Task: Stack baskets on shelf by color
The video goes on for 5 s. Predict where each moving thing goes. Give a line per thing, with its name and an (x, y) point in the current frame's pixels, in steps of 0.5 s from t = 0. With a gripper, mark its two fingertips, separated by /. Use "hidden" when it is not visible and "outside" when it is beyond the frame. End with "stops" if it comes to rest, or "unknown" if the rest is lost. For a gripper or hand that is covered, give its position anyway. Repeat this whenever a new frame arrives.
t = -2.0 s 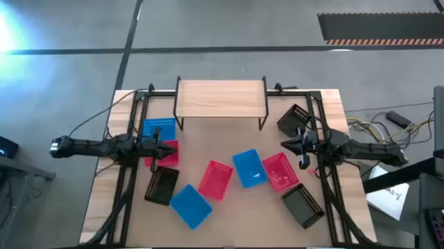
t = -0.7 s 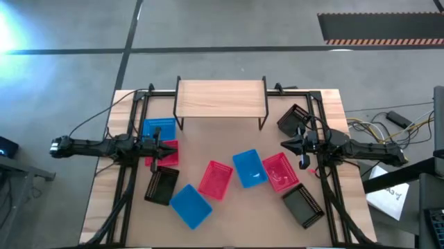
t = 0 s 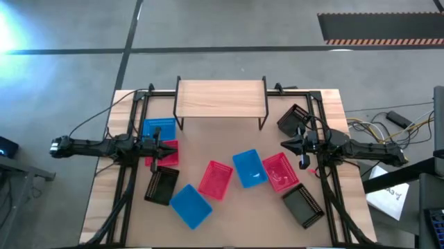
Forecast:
blue plastic basket: (250, 168) (250, 168) (250, 168) (250, 168) (250, 168) (250, 168) (247, 155) (241, 122) (242, 106) (247, 101) (252, 96)
robot's right gripper: (279, 145)/(279, 145) (279, 145)/(279, 145) (284, 135)/(284, 135) (271, 147)/(271, 147) (254, 173)/(253, 168) (255, 185)/(254, 178) (255, 183)/(255, 182) (244, 152)/(244, 152) (250, 111)/(250, 110) (254, 107)/(255, 105) (254, 109)/(255, 103)

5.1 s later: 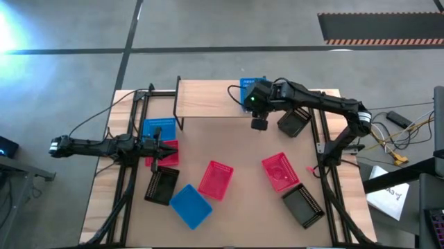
red plastic basket: (216, 180) (216, 180) (216, 180) (216, 180) (216, 180) (216, 180) (216, 179) (216, 169) (213, 128) (212, 94) (216, 94)
robot's left gripper: (179, 152)/(179, 152) (179, 152)/(179, 152) (179, 152)/(179, 152) (177, 147)/(177, 147) (192, 161)/(192, 161) (213, 186)/(210, 191) (215, 190)/(213, 196) (214, 183)/(214, 183) (217, 146)/(217, 146) (214, 107)/(214, 107) (219, 107)/(219, 108)
robot's right gripper: (252, 111)/(253, 105) (239, 155)/(239, 151) (250, 177)/(250, 176) (259, 187)/(259, 185) stops

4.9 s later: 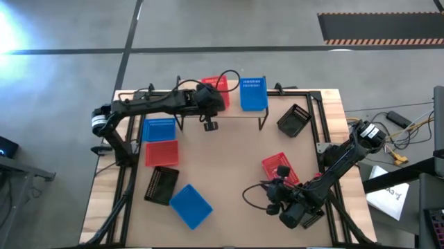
black plastic basket: (162, 185) (162, 185) (162, 185) (162, 185) (162, 185) (163, 186) (165, 188) (167, 190) (187, 142) (188, 95) (193, 94)
robot's left gripper: (218, 107)/(218, 107) (219, 106)/(220, 110) (222, 104)/(223, 108) (203, 139)/(203, 144) (167, 193)/(166, 198) (155, 200)/(155, 206) (156, 198)/(156, 202) (162, 204)/(162, 205) (187, 152)/(187, 152) (186, 107)/(186, 107) (191, 108)/(191, 109)

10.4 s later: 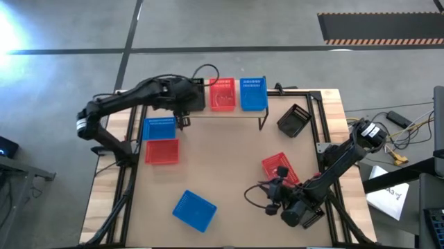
red plastic basket: (280, 172) (280, 170) (280, 168) (275, 162) (251, 139) (228, 116) (219, 82) (223, 84) (223, 88) stops
robot's left gripper: (185, 102)/(186, 108) (199, 133)/(200, 140) (210, 162)/(210, 169) (213, 164)/(213, 171) (210, 166)/(211, 173) (207, 166)/(207, 173) stops
robot's right gripper: (258, 184)/(258, 183) (277, 187)/(278, 184) (283, 197)/(283, 189) (281, 185)/(281, 183) (263, 180)/(263, 180) (229, 131)/(229, 131) (218, 97)/(218, 97) (220, 99)/(220, 98) (222, 100)/(222, 98) (222, 96)/(223, 92) (226, 105)/(226, 103)

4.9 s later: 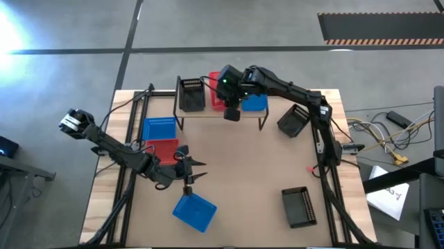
red plastic basket: (223, 90) (222, 91) (223, 91) (224, 98) (224, 100) (224, 98) (224, 94) stops
blue plastic basket: (194, 211) (194, 211) (194, 211) (194, 211) (194, 211) (194, 211) (194, 211) (194, 211) (194, 211) (204, 206) (216, 199)
robot's left gripper: (206, 165)/(207, 172) (206, 165)/(207, 172) (206, 165)/(207, 172) (206, 165)/(207, 171) (206, 165)/(207, 171) (206, 164)/(207, 171) (206, 165)/(207, 171) (206, 166)/(206, 173) (191, 200)/(189, 208) (173, 220)/(173, 227) (201, 184)/(203, 190)
robot's right gripper: (225, 103)/(225, 101) (225, 101)/(225, 100) (224, 99)/(225, 97) (222, 104)/(222, 103) (225, 115)/(224, 111) (226, 111)/(226, 105) (226, 107)/(226, 103) (225, 117)/(224, 113) (227, 185)/(226, 182) (223, 215)/(221, 211) (229, 216)/(225, 209)

